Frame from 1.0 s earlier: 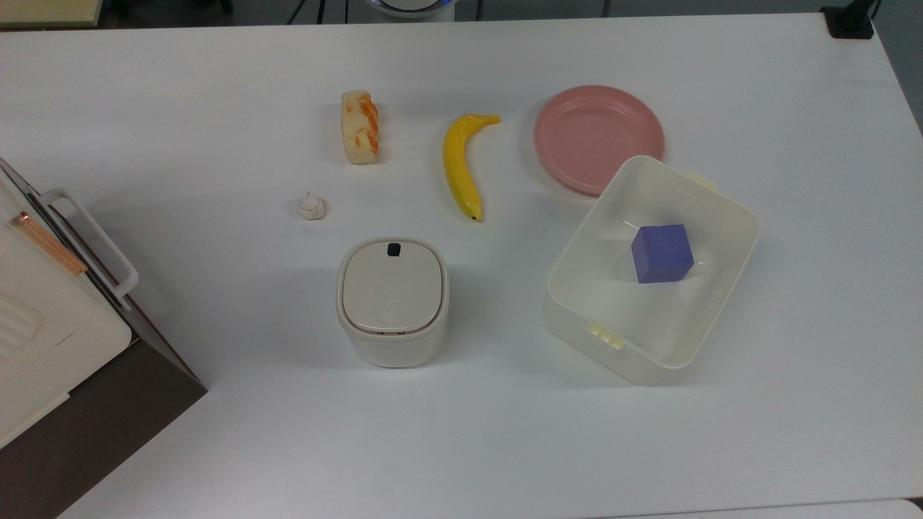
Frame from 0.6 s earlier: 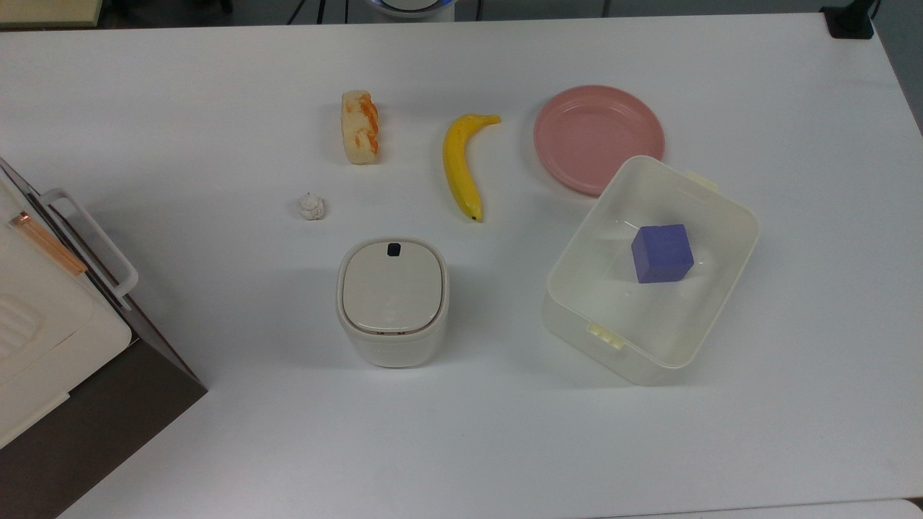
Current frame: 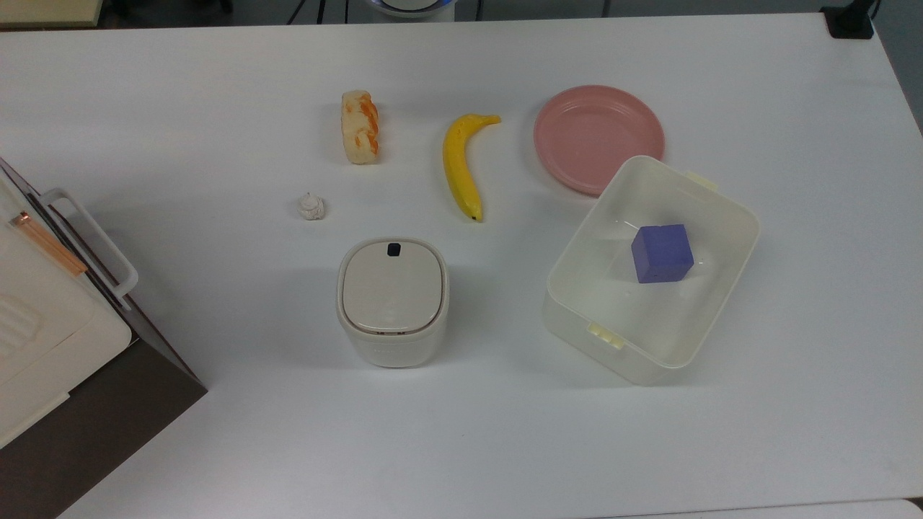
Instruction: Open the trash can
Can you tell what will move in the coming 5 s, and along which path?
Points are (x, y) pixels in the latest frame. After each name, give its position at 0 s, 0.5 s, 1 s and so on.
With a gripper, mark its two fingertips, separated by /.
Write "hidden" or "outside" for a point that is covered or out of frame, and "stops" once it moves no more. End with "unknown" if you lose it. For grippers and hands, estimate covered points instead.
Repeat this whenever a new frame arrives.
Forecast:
black robot gripper: outside outside outside outside outside outside (343, 33)/(368, 33) (372, 131)/(383, 131) (383, 221)/(392, 221) (385, 246)/(392, 247) (388, 256)/(395, 258)

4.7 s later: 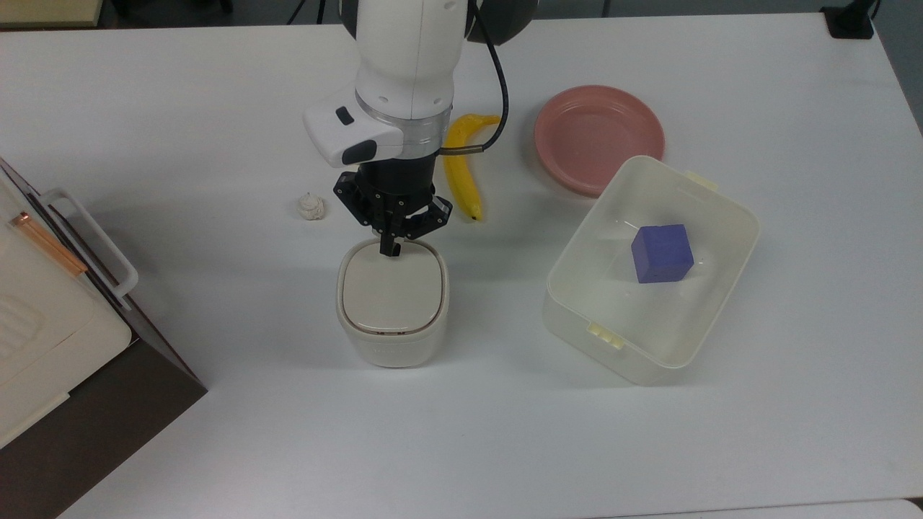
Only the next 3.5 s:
white trash can lid: (392, 287) (392, 288) (390, 302) stops
black robot gripper: (385, 254)/(392, 255) (389, 258)/(397, 260) (384, 233)/(391, 235) (363, 145)/(371, 147) outside outside outside outside

